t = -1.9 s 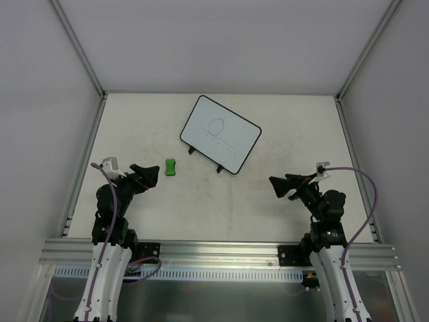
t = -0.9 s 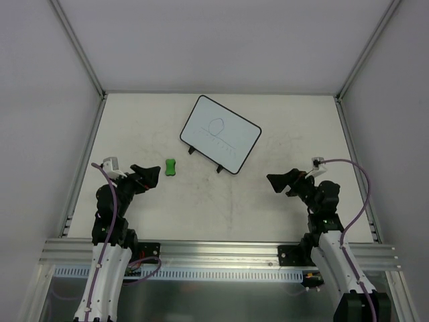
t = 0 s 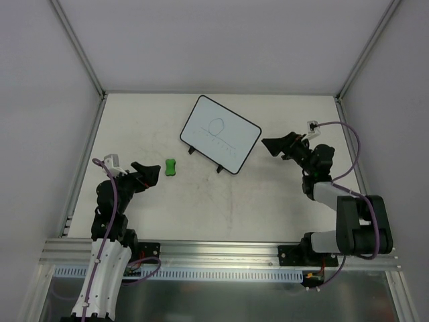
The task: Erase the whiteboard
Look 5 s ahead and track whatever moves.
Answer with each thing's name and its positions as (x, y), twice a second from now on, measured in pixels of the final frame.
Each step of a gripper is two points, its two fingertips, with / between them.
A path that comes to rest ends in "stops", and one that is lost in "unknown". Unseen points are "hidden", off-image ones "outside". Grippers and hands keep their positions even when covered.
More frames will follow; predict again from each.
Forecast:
green eraser: (170, 167) (170, 167) (170, 167) (170, 167) (170, 167) (170, 167) (170, 167) (171, 167) (172, 168) (177, 154) (186, 129)
left gripper: (161, 166)/(156, 184) (161, 168)/(156, 185) (162, 164)/(158, 179) (173, 158)/(160, 168) (176, 163)/(152, 170) (180, 165)/(156, 167) (178, 165)/(162, 166) (177, 166)/(165, 166) (177, 166)/(167, 166) (182, 153)/(172, 153) (191, 128)/(181, 129)
right gripper: (261, 140)/(273, 156) (254, 136)/(267, 149) (253, 130)/(262, 139) (253, 130)/(255, 134) stops

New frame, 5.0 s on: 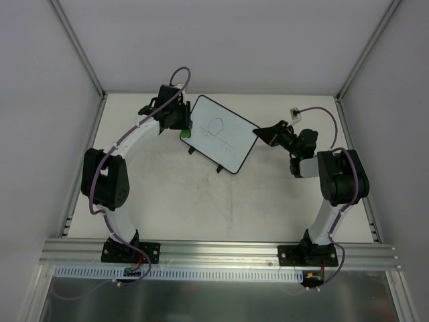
green eraser: (186, 129) (192, 129) (194, 127) (196, 127) (195, 135) (194, 138) (202, 125) (206, 123) (201, 135) (200, 140) (205, 131)
left gripper: (191, 128)/(181, 129) (197, 127)/(187, 128) (199, 126)/(189, 126) (200, 126)/(190, 127) (200, 134)/(190, 135) (199, 137)/(189, 138) (207, 125)/(197, 125) (210, 123)/(200, 123) (205, 135)/(195, 136) (204, 140)/(195, 141) (209, 131)/(200, 131)

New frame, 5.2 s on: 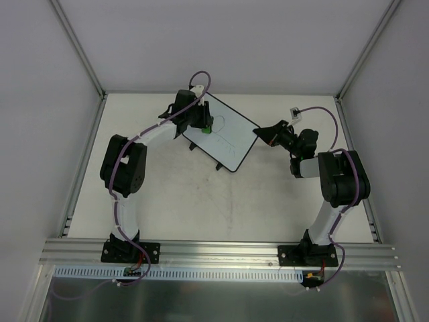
green eraser: (208, 125) (206, 123) (204, 135) (201, 147) (202, 141) (209, 120) (210, 122) (207, 139) (205, 148) (205, 134) (204, 122)
left gripper: (212, 125)/(202, 125) (210, 123)/(200, 123) (208, 134)/(198, 135) (205, 146)/(195, 147) (207, 140)/(197, 140) (214, 119)/(204, 119) (214, 121)/(204, 121) (212, 138)/(201, 138) (210, 147)/(200, 148) (210, 133)/(200, 134) (209, 121)/(199, 121)

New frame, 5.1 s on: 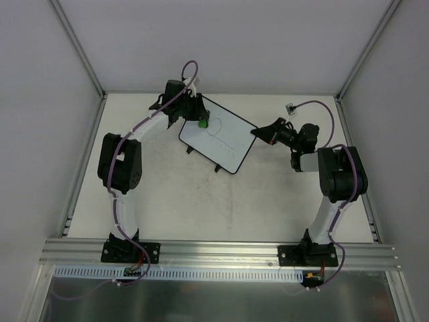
green eraser: (204, 119) (208, 147) (209, 143) (210, 125) (204, 122) (208, 139) (207, 148) (213, 128) (214, 115) (213, 129) (212, 149)
left gripper: (208, 119)/(198, 119) (213, 146)/(203, 146) (214, 142)/(204, 142) (215, 124)/(205, 124) (209, 122)/(199, 122) (212, 139)/(202, 139) (211, 147)/(201, 147) (218, 127)/(208, 128) (219, 114)/(209, 115) (218, 128)/(208, 128) (217, 147)/(207, 147)

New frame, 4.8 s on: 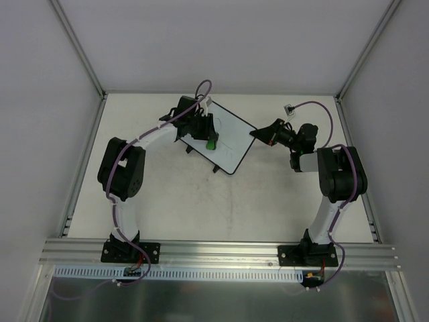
green eraser: (212, 142) (211, 159) (211, 136) (210, 115) (212, 117) (213, 125) (213, 145) (212, 149) (219, 138) (223, 125) (221, 130)
left gripper: (217, 140)/(207, 140) (216, 158)/(206, 158) (216, 135)/(206, 134) (215, 115)/(205, 114) (216, 117)/(206, 116) (218, 125)/(208, 124) (217, 145)/(207, 143) (217, 149)/(207, 148) (223, 138)/(213, 136) (228, 125)/(218, 124) (226, 130)/(216, 129)

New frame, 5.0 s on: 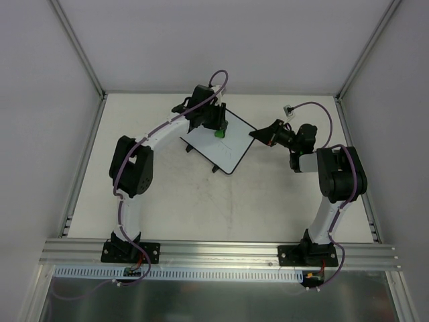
green eraser: (221, 129) (218, 147) (217, 154) (219, 155) (224, 151) (226, 156) (228, 162) (226, 176) (224, 166) (216, 133) (202, 131)
left gripper: (226, 129)/(216, 129) (223, 147)/(213, 146) (222, 154)/(212, 153) (224, 155)/(214, 153) (228, 150)/(218, 148) (231, 154)/(221, 152) (232, 161)/(222, 159) (230, 174)/(220, 172) (229, 164)/(218, 162) (220, 133)/(209, 134) (207, 132)/(196, 134)

